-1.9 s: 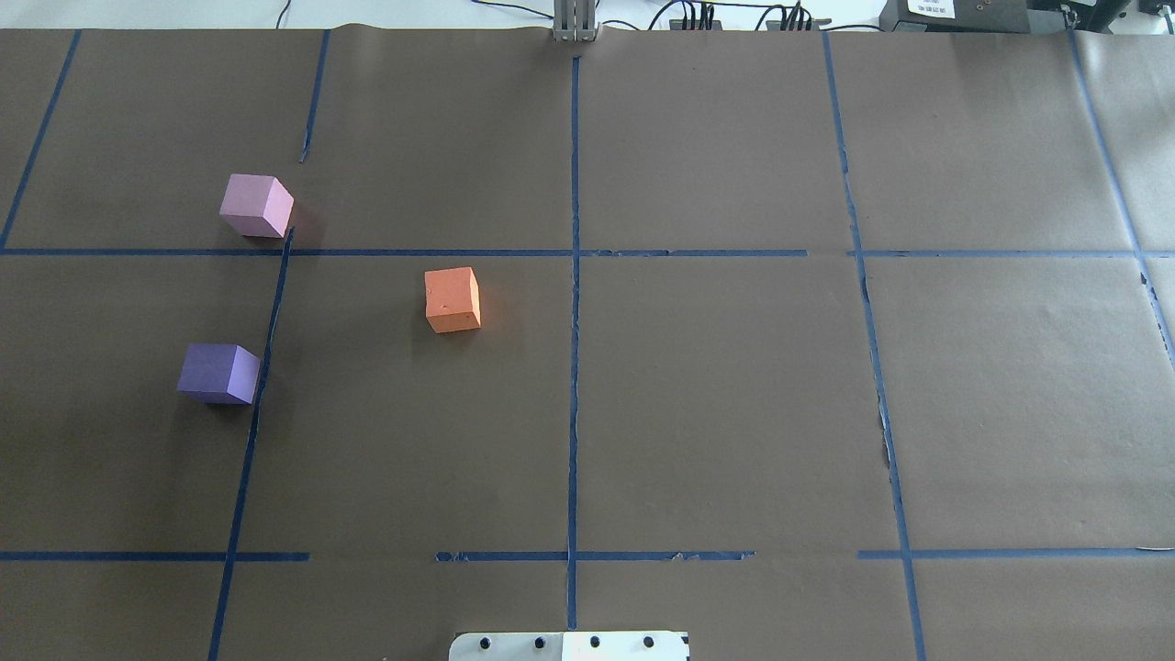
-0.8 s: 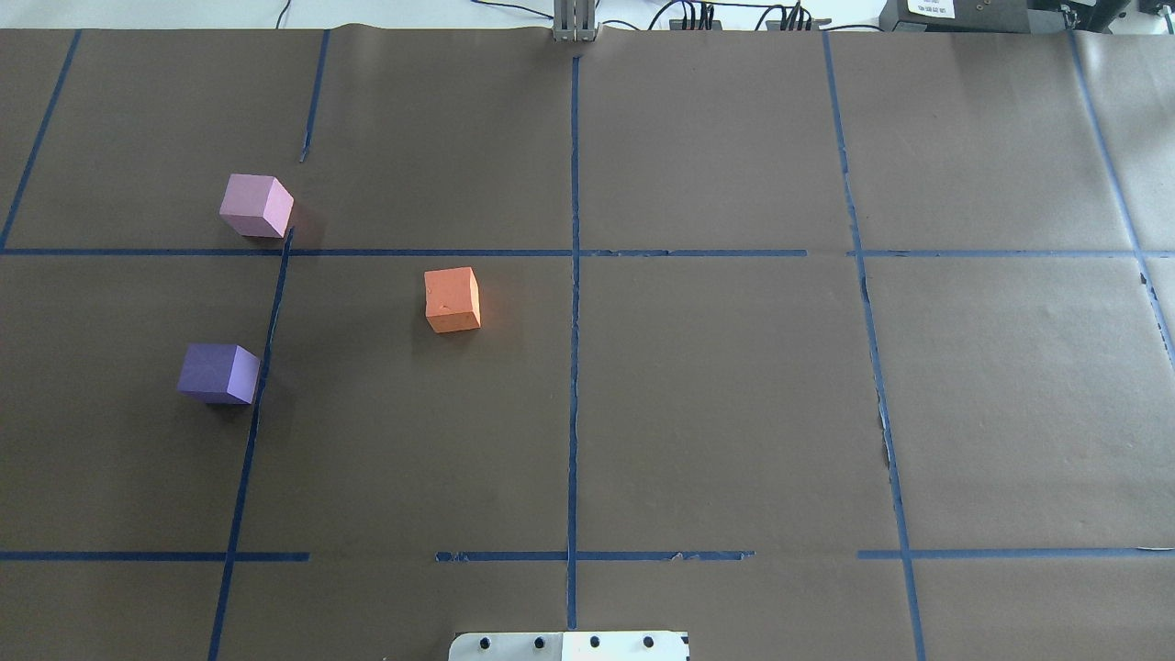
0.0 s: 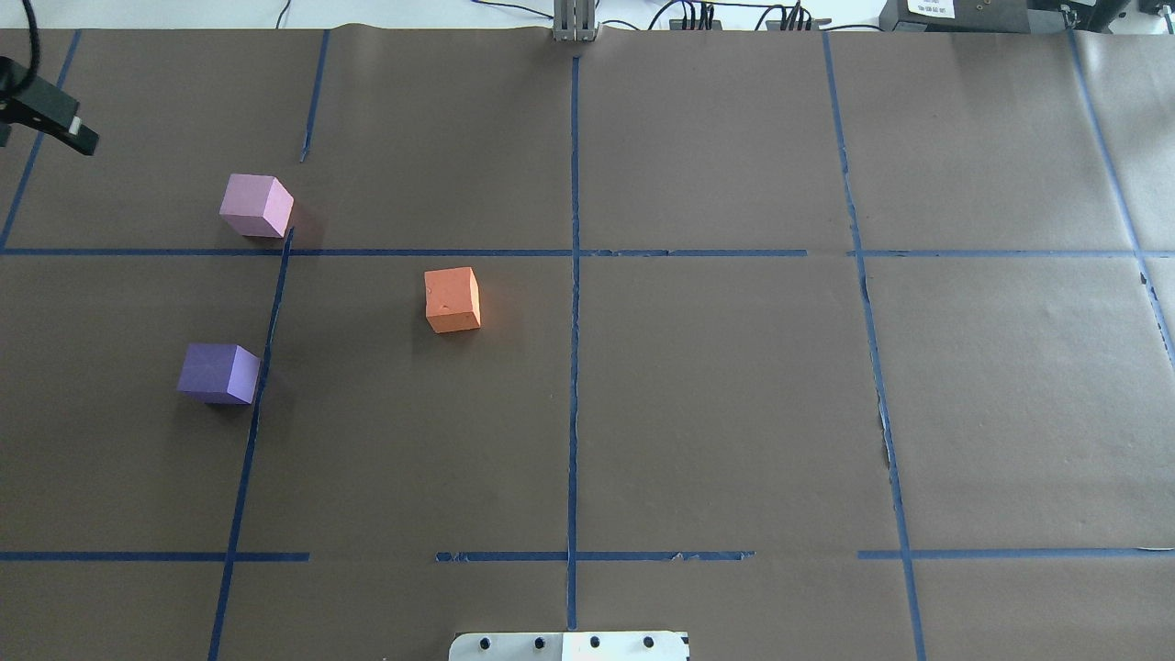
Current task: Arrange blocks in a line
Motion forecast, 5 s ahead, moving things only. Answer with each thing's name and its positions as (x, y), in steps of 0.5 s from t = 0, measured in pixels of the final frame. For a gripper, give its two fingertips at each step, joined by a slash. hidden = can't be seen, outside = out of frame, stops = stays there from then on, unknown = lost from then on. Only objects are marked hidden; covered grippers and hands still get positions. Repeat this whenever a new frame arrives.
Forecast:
orange block: (452, 299) (452, 299) (452, 299) (452, 299) (452, 299) (452, 299) (453, 300) (447, 294) (397, 275) (311, 245) (269, 255)
robot's left gripper: (14, 140)/(95, 149) (227, 217)/(309, 219) (346, 270)/(425, 265) (392, 275)/(465, 271) (404, 282)/(473, 278) (410, 296)/(478, 292) (417, 306)/(481, 301) (435, 299)/(475, 295) (383, 288)/(431, 288) (292, 246)/(334, 248) (243, 254)/(284, 253)

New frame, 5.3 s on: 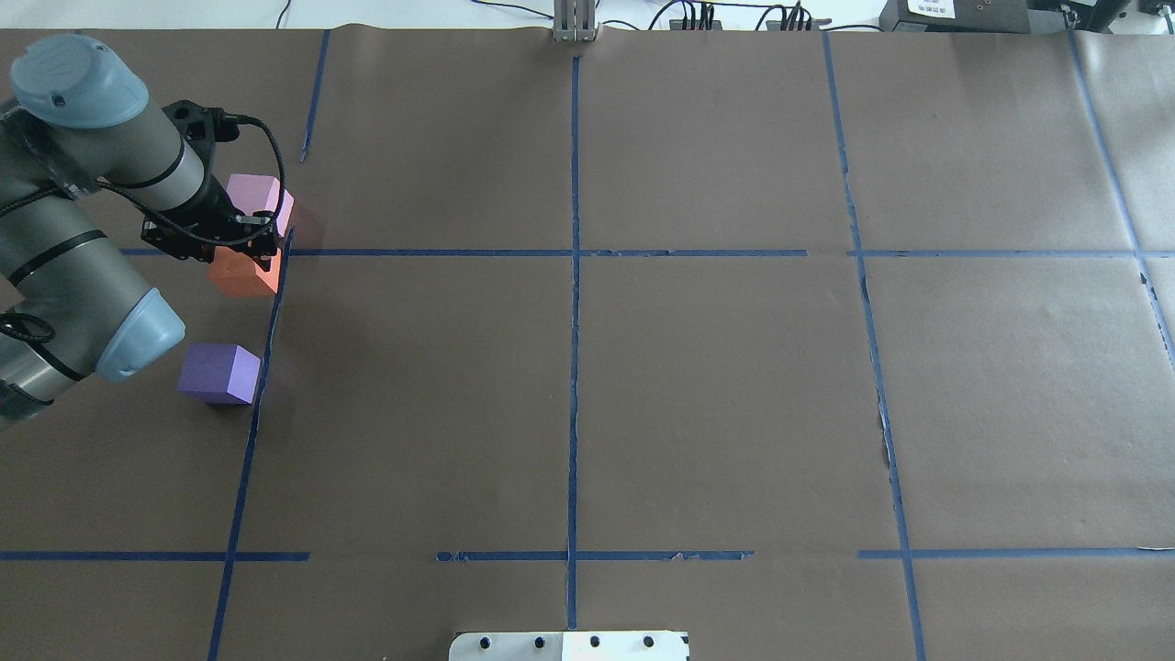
orange block: (244, 264) (231, 278) (229, 283) stops
robot's left gripper: (227, 268)/(266, 267) (208, 286)/(246, 285) (210, 286)/(248, 286) (206, 285)/(255, 284) (197, 278)/(267, 278) (170, 219)/(249, 221) outside/(74, 135) outside outside outside outside

